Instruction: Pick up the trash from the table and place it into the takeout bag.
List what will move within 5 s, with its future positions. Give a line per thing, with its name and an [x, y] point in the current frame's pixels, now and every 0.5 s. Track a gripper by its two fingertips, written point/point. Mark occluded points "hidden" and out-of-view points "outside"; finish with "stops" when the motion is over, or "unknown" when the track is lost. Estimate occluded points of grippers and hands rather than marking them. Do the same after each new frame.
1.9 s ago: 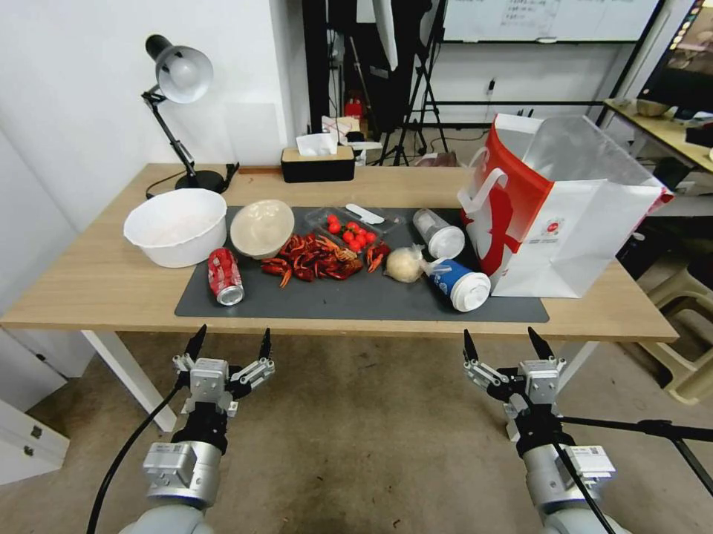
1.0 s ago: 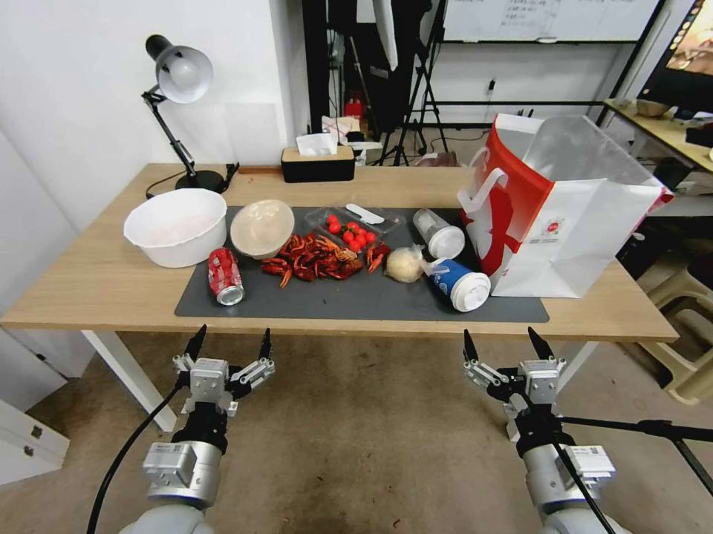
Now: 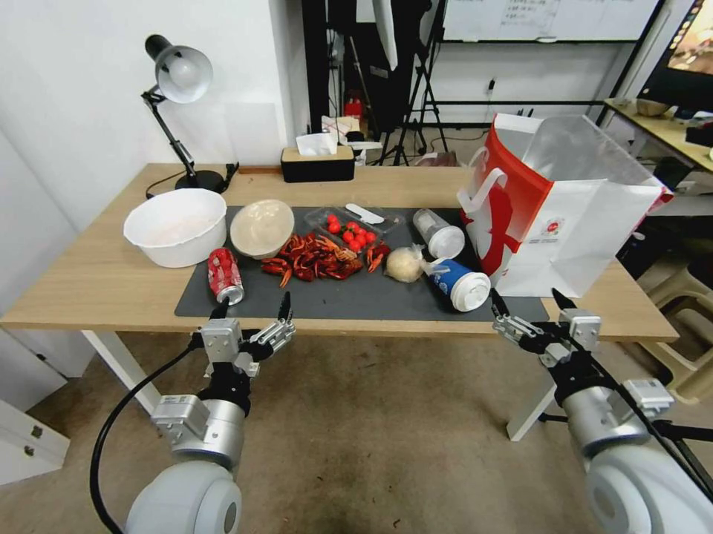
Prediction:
blue paper cup with white lid: [459, 284] [459, 284] [459, 284] [457, 276] [454, 257] [450, 237] [555, 122] [594, 122] hidden hidden hidden
robot's right gripper: [546, 289]/[490, 290] [521, 276]/[476, 284] [500, 273]/[458, 281] [490, 278]/[451, 286] [480, 281]/[455, 285] [479, 255]/[452, 263] [577, 118]/[544, 118] [629, 130]/[594, 120] [637, 145]/[582, 131] [584, 135]/[531, 133] [548, 263]/[486, 273]

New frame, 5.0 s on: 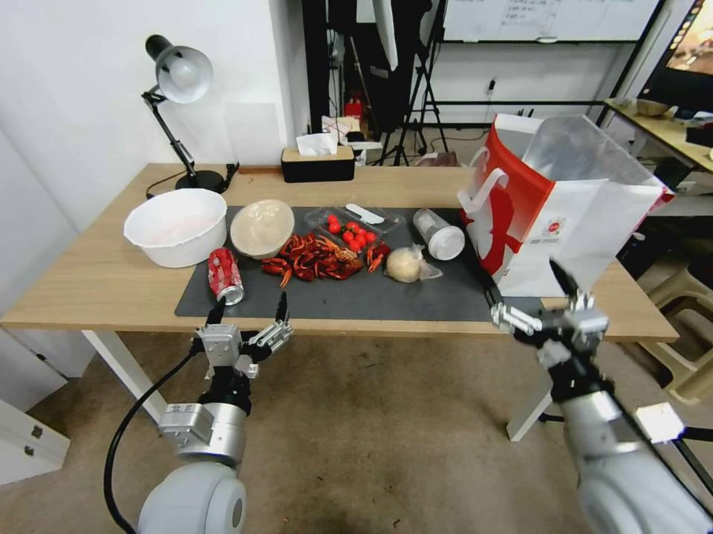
bun in plastic wrap: [408, 265] [408, 265] [408, 265] [408, 265] [408, 265] [411, 248] [414, 231] [418, 215] [550, 99] [575, 128] hidden
robot's right gripper: [548, 263]/[486, 273] [548, 324]/[491, 326] [534, 290]/[480, 291] [478, 254]/[432, 249] [434, 251]/[394, 246] [419, 261]/[394, 258] [414, 261]/[409, 261] [411, 229]/[408, 228] [549, 72]/[546, 72] [587, 130]/[581, 128] [589, 151]/[557, 141]

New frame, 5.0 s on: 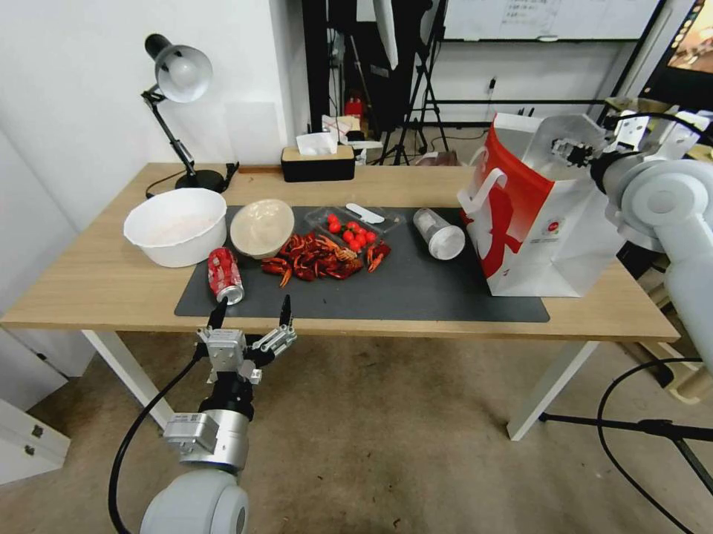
clear plastic cup with white lid: [439, 234] [439, 234] [439, 234] [439, 234] [439, 234] [439, 234] [439, 233] [439, 232] [439, 231] [435, 231] [430, 198]
robot's right gripper: [589, 151]/[557, 141] [604, 92]/[551, 76] [556, 171]/[488, 184] [535, 305]/[474, 310] [527, 336]/[471, 337] [518, 279]/[464, 276] [474, 244]/[430, 239] [474, 236]/[433, 230] [468, 233]/[428, 227] [459, 235]/[428, 230] [453, 225]/[422, 221]

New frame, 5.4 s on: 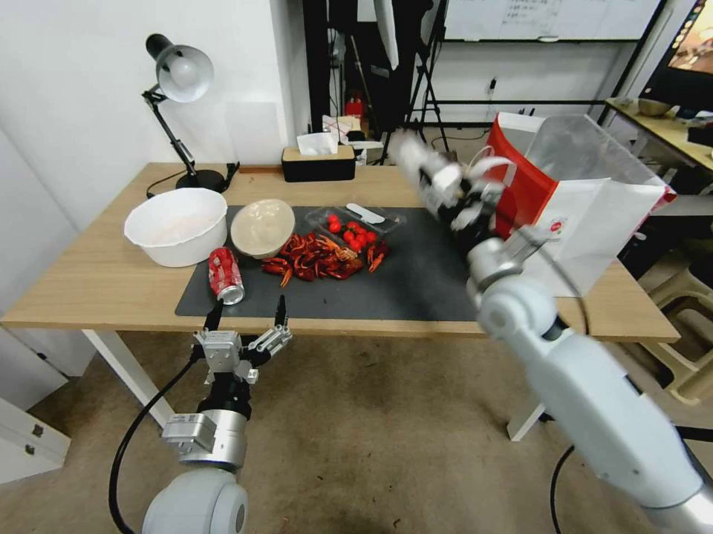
clear plastic cup with white lid: [426, 165] [521, 107] hidden hidden hidden hidden hidden hidden hidden hidden hidden
robot's left gripper: [225, 301]/[283, 298] [227, 301]/[286, 299] [227, 302]/[286, 300] [225, 301]/[284, 299] [227, 303]/[285, 301] [228, 306]/[285, 303] [230, 308]/[287, 306] [227, 302]/[281, 298] [206, 295]/[255, 290] [202, 291]/[244, 284] [213, 289]/[238, 286]
robot's right gripper: [457, 164]/[425, 161] [569, 76]/[530, 63] [603, 135]/[554, 124] [614, 107]/[558, 90] [540, 139]/[481, 148] [528, 258]/[467, 267] [523, 328]/[467, 329] [522, 322]/[466, 323] [517, 313]/[460, 316] stops

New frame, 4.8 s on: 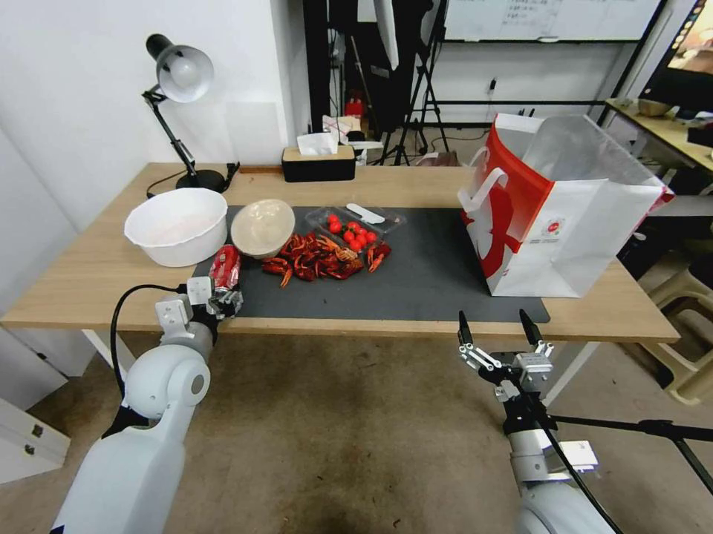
red soda can: [224, 273] [204, 257] [234, 198] [294, 157] [374, 131] [465, 90] [522, 74] [565, 91] [581, 120] hidden hidden
robot's left gripper: [211, 289]/[238, 285] [197, 277]/[224, 276] [224, 212]/[251, 215] [283, 172]/[305, 183] [347, 148]/[368, 158] [437, 106]/[460, 118] [492, 94]/[516, 107] [535, 108]/[560, 122] [555, 127]/[580, 143] [528, 108]/[574, 132] [425, 94]/[468, 105]

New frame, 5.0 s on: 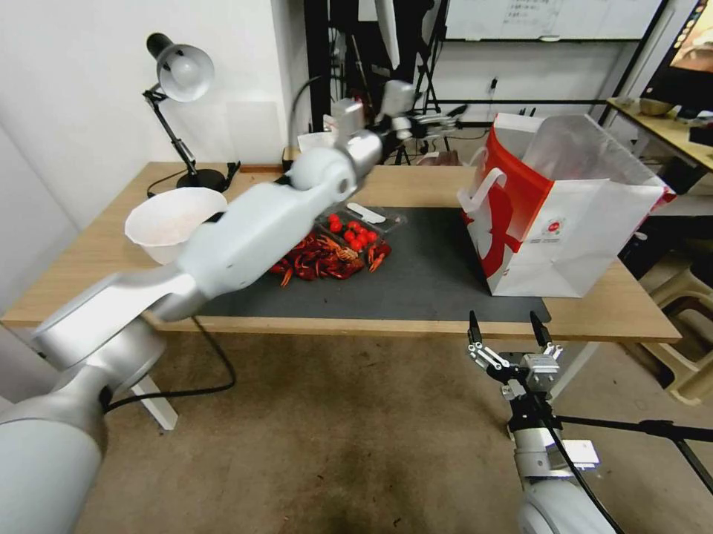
robot's left gripper: [430, 93]/[473, 105] [318, 121]/[356, 128] [265, 175]/[302, 182] [237, 213]/[276, 220] [218, 261]/[261, 267] [192, 285]/[240, 288] [191, 310]/[241, 313] [207, 303]/[257, 308] [234, 278]/[273, 271] [237, 262]/[269, 243] [244, 256]/[266, 243]
robot's right gripper: [529, 313]/[472, 313] [523, 311]/[467, 312] [516, 307]/[460, 310] [514, 310]/[459, 312] [515, 309]/[459, 312] [515, 309]/[459, 312] [513, 318]/[458, 319] stops

